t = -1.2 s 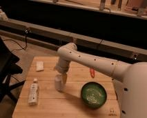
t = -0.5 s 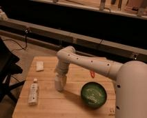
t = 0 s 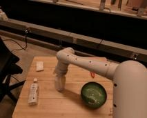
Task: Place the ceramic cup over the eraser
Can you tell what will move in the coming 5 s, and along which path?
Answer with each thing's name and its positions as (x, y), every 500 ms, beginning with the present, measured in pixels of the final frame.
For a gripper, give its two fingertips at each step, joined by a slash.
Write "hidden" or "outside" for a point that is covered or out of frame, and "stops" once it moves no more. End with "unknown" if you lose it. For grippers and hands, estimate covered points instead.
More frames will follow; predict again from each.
white ceramic cup: (59, 83) (59, 84) (62, 82) (69, 71) (70, 65) (71, 59) (72, 55) (73, 54) (70, 53) (66, 51) (64, 53)
robot's right gripper: (59, 86)/(53, 75) (56, 83)/(54, 80) (58, 78)/(58, 77) (65, 67)/(65, 66) (67, 55)/(66, 55) (66, 51)/(66, 51) (67, 52)/(67, 51) (68, 53)/(67, 53) (64, 50)/(63, 49) (59, 50)/(59, 49) (57, 52)/(57, 51)

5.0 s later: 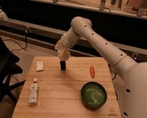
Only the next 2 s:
white ceramic cup: (64, 53) (63, 56) (62, 58) (62, 59) (61, 68)
robot's right gripper: (57, 52)/(57, 51) (56, 55)/(55, 54) (56, 59)/(54, 54) (58, 62)/(53, 52) (57, 59)/(55, 54)

